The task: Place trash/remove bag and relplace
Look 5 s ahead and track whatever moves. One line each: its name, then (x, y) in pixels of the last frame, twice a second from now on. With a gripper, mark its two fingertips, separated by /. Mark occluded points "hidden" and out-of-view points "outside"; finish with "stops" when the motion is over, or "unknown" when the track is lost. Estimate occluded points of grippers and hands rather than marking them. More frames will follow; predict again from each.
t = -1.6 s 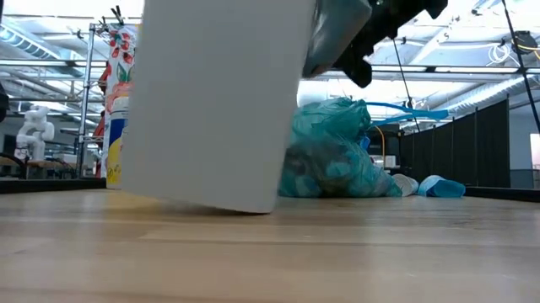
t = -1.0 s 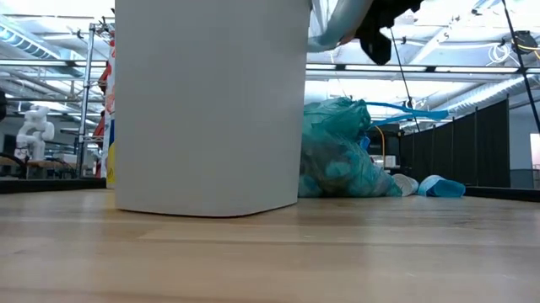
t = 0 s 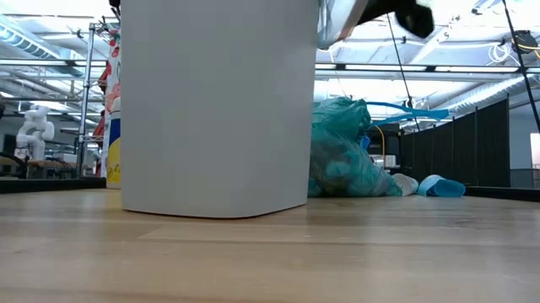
light blue bin liner: (334, 15) (334, 15) (334, 15) (335, 15) (336, 15) (334, 14) (330, 10) (326, 8) (324, 6) stops
robot's left gripper: (181, 17)/(181, 15) (173, 12)/(173, 8) (166, 40)/(165, 19) (167, 38)/(168, 19) (162, 10)/outside (158, 3)/outside (150, 12)/outside (150, 12)/outside (143, 7)/outside outside outside
robot's right gripper: (348, 26)/(348, 26) (364, 7)/(364, 7) outside (377, 3)/(377, 3) outside outside outside outside outside outside outside

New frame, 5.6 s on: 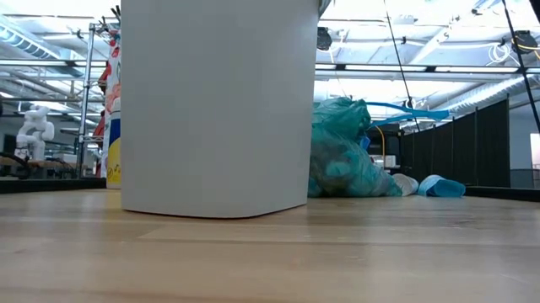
light blue bin liner: (323, 4) (323, 4) (322, 4) (322, 4) (322, 4) (322, 4) (322, 4) (321, 4) (313, 5) (224, 9) (202, 9)
robot's left gripper: outside outside outside outside outside outside outside outside outside (125, 35)/(125, 35) outside
robot's right gripper: outside outside outside outside outside outside outside outside outside (240, 26)/(240, 26) outside

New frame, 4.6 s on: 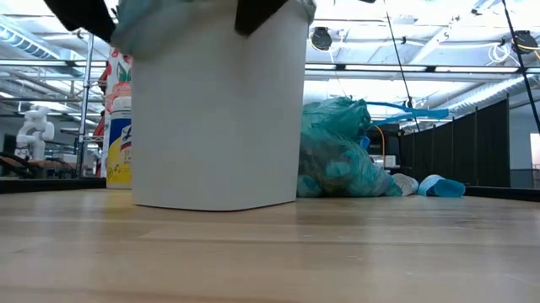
light blue bin liner: (202, 10) (202, 8) (202, 8) (202, 8) (202, 8) (202, 8) (205, 8) (205, 8) (209, 9) (229, 14) (240, 17)
robot's left gripper: (119, 41)/(119, 41) outside (106, 8)/(106, 8) (107, 25)/(107, 25) (131, 37)/(131, 37) (140, 52)/(140, 52) (153, 89)/(153, 89) (153, 92)/(153, 92) (167, 50)/(167, 50) (174, 89)/(174, 89) (174, 83)/(174, 83)
robot's right gripper: (244, 31)/(244, 31) outside outside outside outside (305, 6)/(305, 6) (307, 48)/(307, 48) (316, 63)/(316, 63) (310, 27)/(310, 27) (291, 93)/(291, 93) (313, 60)/(313, 60)

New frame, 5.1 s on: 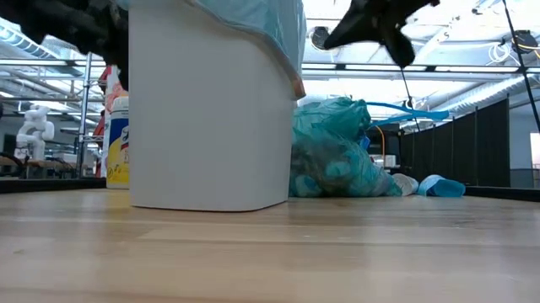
white trash bin: (212, 94) (212, 94) (212, 94) (212, 94) (213, 94) (215, 94) (217, 94) (228, 95) (240, 96) stops
robot's left gripper: (173, 71)/(173, 71) (165, 29)/(165, 29) (163, 91)/(163, 91) (169, 42)/(169, 42) (157, 24)/(157, 24) (165, 20)/(165, 20) (164, 13)/(164, 13) (172, 100)/(172, 100) (170, 40)/(170, 40) outside (143, 19)/(141, 17)
robot's right gripper: (323, 50)/(323, 50) (311, 33)/(311, 33) (300, 89)/(300, 89) (303, 77)/(303, 77) (300, 73)/(300, 73) (300, 75)/(300, 75) (299, 76)/(299, 76) (313, 95)/(313, 95) (333, 41)/(333, 41) outside (375, 39)/(375, 39)

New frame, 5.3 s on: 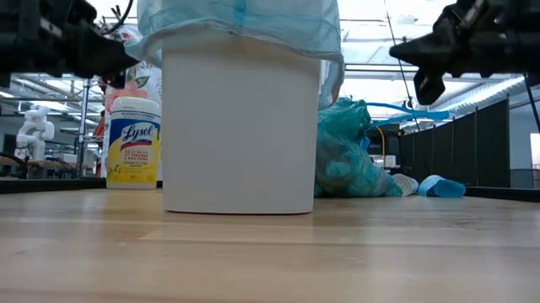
robot's left gripper: (148, 54)/(146, 52) (145, 68)/(144, 67) (143, 71)/(141, 70) (134, 71)/(133, 69) stops
robot's right gripper: (387, 52)/(387, 52) (397, 84)/(397, 84) (406, 83)/(406, 83) (418, 80)/(418, 80) (424, 87)/(424, 87) (408, 93)/(408, 93) (416, 99)/(416, 99) (419, 113)/(419, 113) (425, 117)/(425, 117) stops

